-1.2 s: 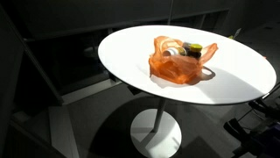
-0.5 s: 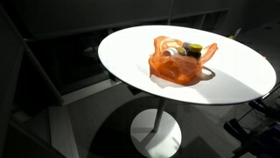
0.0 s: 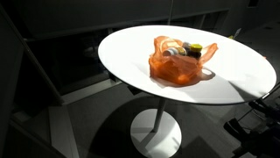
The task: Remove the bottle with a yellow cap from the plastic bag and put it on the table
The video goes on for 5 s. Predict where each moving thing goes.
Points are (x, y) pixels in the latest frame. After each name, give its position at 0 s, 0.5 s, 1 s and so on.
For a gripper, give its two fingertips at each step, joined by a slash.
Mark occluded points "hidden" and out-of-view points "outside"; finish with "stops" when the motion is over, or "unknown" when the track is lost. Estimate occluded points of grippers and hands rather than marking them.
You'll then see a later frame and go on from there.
brown bottle with yellow cap: (193, 57) (193, 57) (193, 57) (192, 57) (192, 58) (195, 49) (202, 34) (209, 19) (214, 30) (220, 42) (222, 47)
black robot gripper: (252, 7)/(255, 4) (231, 25)/(237, 21) (216, 43)/(222, 36) (206, 51)/(211, 43) (198, 55)/(202, 46) (199, 46)/(202, 38) (205, 29)/(209, 23) (211, 12)/(216, 8) (216, 21)/(222, 18) (221, 31)/(229, 30) (226, 31)/(235, 31)

